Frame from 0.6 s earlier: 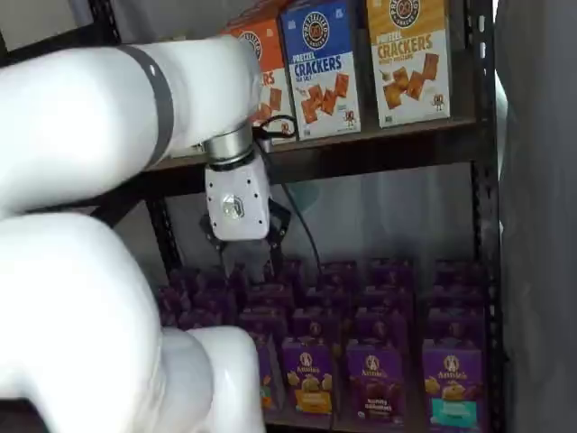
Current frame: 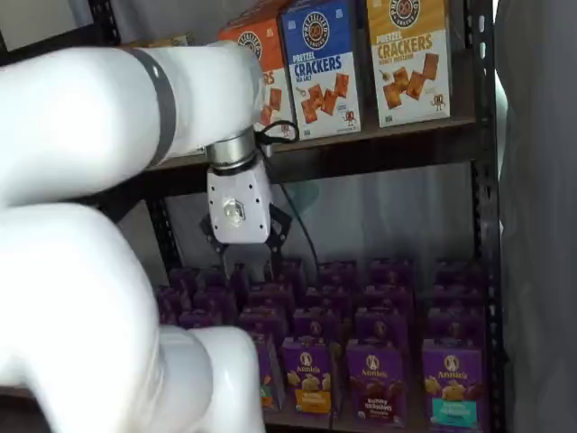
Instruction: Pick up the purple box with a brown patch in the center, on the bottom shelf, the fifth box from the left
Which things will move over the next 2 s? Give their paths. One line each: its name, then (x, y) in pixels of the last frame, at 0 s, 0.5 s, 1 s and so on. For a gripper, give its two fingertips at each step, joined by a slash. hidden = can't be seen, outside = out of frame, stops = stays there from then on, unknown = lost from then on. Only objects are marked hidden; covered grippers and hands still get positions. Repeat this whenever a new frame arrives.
gripper: (232, 271)/(276, 271) (240, 293)/(282, 294) (256, 319)/(296, 320) (271, 336)/(309, 337) (289, 354)/(325, 355)

